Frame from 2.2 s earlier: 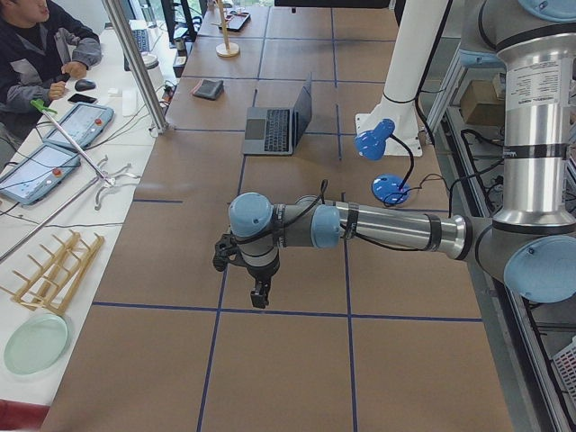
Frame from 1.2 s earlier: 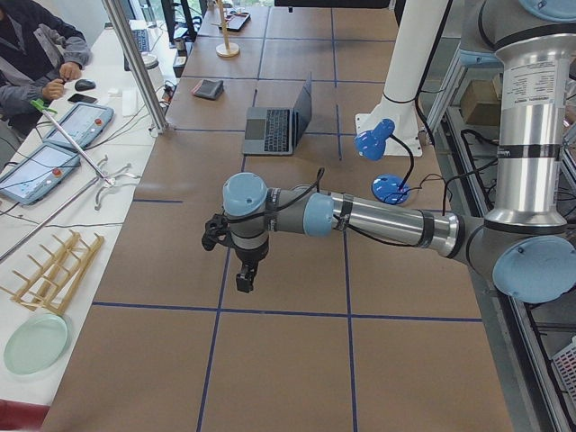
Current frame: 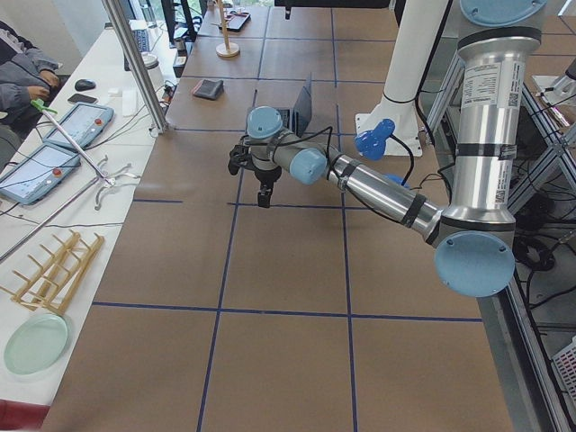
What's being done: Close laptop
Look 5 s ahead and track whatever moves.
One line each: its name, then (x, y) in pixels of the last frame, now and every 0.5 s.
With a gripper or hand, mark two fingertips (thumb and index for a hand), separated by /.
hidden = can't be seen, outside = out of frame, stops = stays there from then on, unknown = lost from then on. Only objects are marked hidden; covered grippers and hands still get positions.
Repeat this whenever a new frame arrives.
left gripper: (263, 208)/(265, 206) (278, 184)/(280, 182) (293, 160)/(295, 158) (305, 142)/(307, 140) (311, 135)/(313, 134) (318, 129)/(319, 127) (320, 124)/(322, 123) (318, 123)/(320, 121) (314, 122)/(316, 120) (307, 122)/(308, 120) (298, 121)/(300, 119)
right gripper: (286, 19)/(289, 19) (297, 32)/(300, 32) (308, 45)/(311, 45) (317, 56)/(319, 55) (322, 63)/(324, 62) (326, 69)/(329, 69) (328, 72)/(330, 72) (323, 71)/(325, 71) (317, 69)/(320, 69) (310, 67)/(313, 67) (299, 66)/(301, 66)
hand on the left: (46, 90)/(49, 95) outside outside outside outside outside outside outside (67, 62)/(73, 70) (95, 56)/(102, 58) (112, 74)/(120, 78)
hand on the right: (44, 76)/(51, 84) (55, 62)/(62, 69) (66, 48)/(73, 54) (75, 40)/(82, 46) (81, 45)/(88, 50) (87, 49)/(94, 55) (91, 52)/(98, 58) outside outside outside outside

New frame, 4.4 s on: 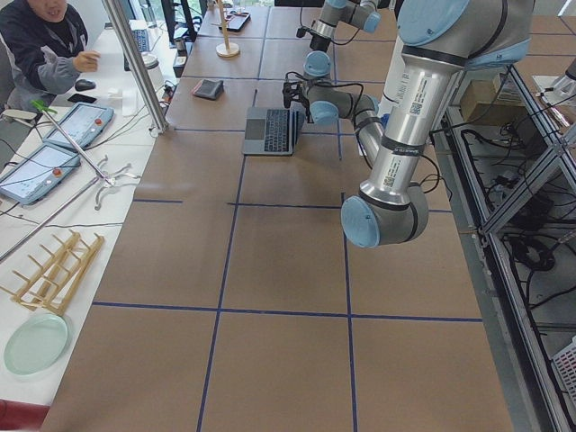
left gripper: (308, 122)/(310, 121) (299, 121)/(301, 119) (290, 120)/(292, 118) (280, 124)/(281, 122) (269, 129)/(271, 127) (259, 137)/(262, 136) (250, 146)/(253, 145) (240, 162)/(242, 162) (230, 179)/(232, 178) (239, 223)/(242, 222) (249, 266)/(252, 265)
right gripper: (311, 67)/(314, 67) (300, 66)/(303, 66) (289, 65)/(291, 65) (281, 71)/(283, 71) (273, 78)/(276, 78) (267, 88)/(269, 88) (261, 95)/(263, 95) (255, 77)/(258, 76) (250, 58)/(252, 58) outside outside
hand on the left: (93, 53)/(100, 56) (110, 71)/(118, 75) (127, 90)/(136, 94) (103, 52)/(110, 53) (76, 10)/(81, 8) (69, 34)/(74, 36) (68, 65)/(72, 72) (88, 61)/(93, 65) (108, 57)/(114, 58) (92, 66)/(97, 68) (76, 75)/(80, 78)

